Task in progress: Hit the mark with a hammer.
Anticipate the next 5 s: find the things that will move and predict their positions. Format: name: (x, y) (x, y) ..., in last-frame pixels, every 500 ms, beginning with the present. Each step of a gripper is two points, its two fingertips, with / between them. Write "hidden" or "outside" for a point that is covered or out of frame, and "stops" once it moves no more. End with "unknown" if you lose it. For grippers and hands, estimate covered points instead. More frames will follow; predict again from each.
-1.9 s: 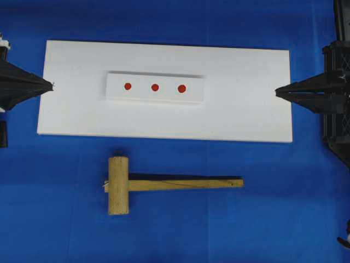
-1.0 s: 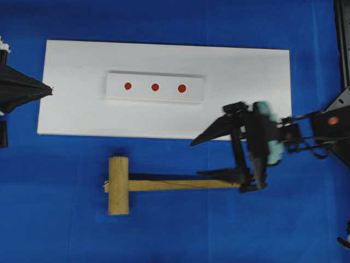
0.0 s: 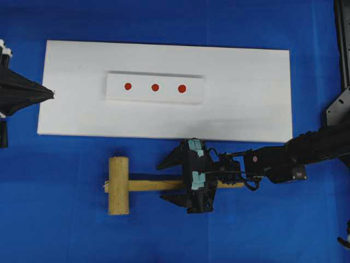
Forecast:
wooden mallet: (173, 185) (173, 185) (174, 184) (178, 172) (178, 116) (174, 106) (169, 92) (168, 88) stops
robot's left gripper: (51, 90)/(51, 93) (51, 90)/(51, 93) (51, 91)/(51, 94) (52, 92)/(52, 95) (53, 93)/(52, 96) (53, 93)/(52, 96) (53, 93)/(52, 96) (53, 93)/(52, 95) (57, 75)/(50, 114) (68, 72)/(61, 116) (118, 77)/(115, 119)
robot's right gripper: (160, 200)/(161, 168) (160, 190)/(160, 184) (158, 189)/(157, 183) (162, 176)/(161, 170) (158, 120)/(159, 114) (156, 108)/(156, 101) (151, 94)/(151, 87) (151, 89)/(151, 83) stops

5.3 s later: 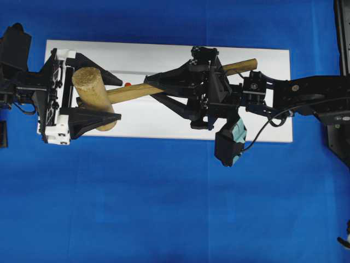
wooden mallet: (166, 87) (165, 87) (164, 87) (163, 89) (163, 95) (163, 96) (163, 97) (166, 95) (172, 93) (179, 90) (182, 66)
robot's left gripper: (124, 78)/(122, 117) (124, 87)/(123, 107) (123, 87)/(123, 107) (123, 89)/(122, 110) (123, 94)/(121, 117) (123, 94)/(121, 117) (122, 95)/(121, 118) (120, 84)/(118, 126) (71, 80)/(66, 122) (44, 81)/(38, 123) (45, 82)/(39, 124)
robot's right gripper: (149, 89)/(149, 83) (149, 88)/(149, 82) (150, 104)/(145, 66) (159, 107)/(159, 58) (168, 117)/(169, 72) (168, 100)/(168, 91) (168, 99)/(168, 95) (168, 98)/(168, 95) (182, 98)/(183, 95) (183, 93)/(183, 90) (184, 70)/(185, 67)

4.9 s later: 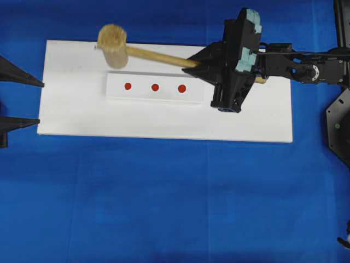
wooden mallet: (182, 62) (182, 81) (183, 85) (194, 87) (206, 90) (215, 86) (234, 75) (242, 84) (240, 89) (225, 87) (197, 89)
robot's right gripper: (184, 68)/(185, 65) (185, 86)/(186, 83) (187, 90)/(187, 87) (210, 77)/(211, 73) (213, 88)/(213, 85) (214, 92)/(215, 89) (241, 78)/(242, 75) (243, 83)/(243, 80) (241, 101)/(241, 99) (240, 85)/(240, 82) (204, 90)/(205, 87)

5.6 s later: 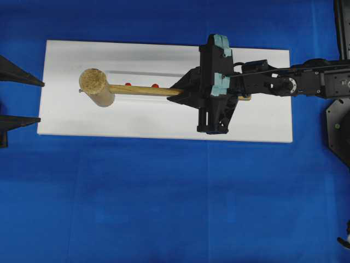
wooden mallet: (165, 92) (165, 92) (165, 92) (166, 92) (167, 91) (164, 94) (163, 97) (165, 99) stops
robot's left gripper: (45, 81)/(40, 122) (65, 74)/(64, 114) (102, 68)/(103, 111) (129, 66)/(131, 107) (130, 75)/(132, 96) (129, 77)/(130, 98) (125, 81)/(127, 99) (121, 87)/(125, 94) (121, 98)/(125, 99) stops
robot's right gripper: (168, 96)/(169, 93) (169, 97)/(169, 93) (168, 96)/(169, 93) (169, 96)/(169, 93) (169, 95)/(169, 92) (168, 99)/(169, 89) (164, 109)/(169, 68) (164, 109)/(166, 66) (164, 111)/(165, 69) (160, 103)/(160, 97) (160, 103)/(160, 97)

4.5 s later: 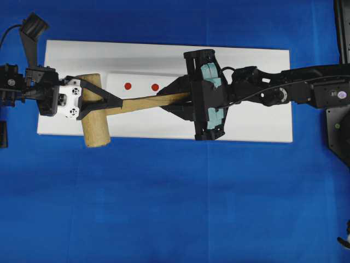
wooden mallet: (167, 101) (166, 101) (180, 101) (193, 101) (200, 112) (195, 142) (186, 167) (175, 179) (171, 182) stops
robot's left gripper: (121, 99)/(125, 101) (120, 98)/(124, 100) (116, 93)/(123, 97) (85, 96)/(90, 102) (69, 90)/(70, 105) (70, 76)/(69, 112) (69, 69)/(70, 107) (69, 69)/(70, 106) (64, 66)/(64, 104) stops
robot's right gripper: (160, 103)/(160, 97) (160, 103)/(160, 98) (171, 104)/(171, 99) (199, 104)/(199, 99) (196, 109)/(196, 104) (191, 152)/(192, 147) (186, 171)/(186, 166) (169, 183)/(170, 179) (168, 186)/(168, 181) (171, 188)/(172, 183) (171, 201)/(175, 167)

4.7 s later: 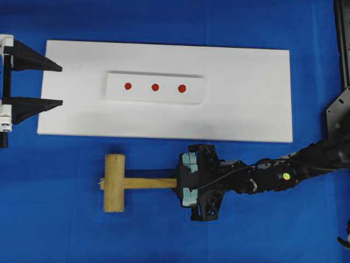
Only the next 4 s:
robot's left gripper: (63, 66)/(64, 104) (63, 66)/(63, 104) (63, 67)/(64, 105) (63, 67)/(63, 105) (59, 66)/(59, 105) (44, 66)/(44, 107) (36, 76)/(34, 116) (37, 80)/(35, 119) (37, 80)/(35, 119)
robot's right gripper: (173, 190)/(174, 181) (171, 200)/(174, 168) (180, 197)/(181, 160) (180, 133)/(188, 99) (195, 114)/(202, 78) (258, 107)/(262, 69) (280, 118)/(282, 85) (283, 117)/(286, 86) (283, 115)/(286, 84)

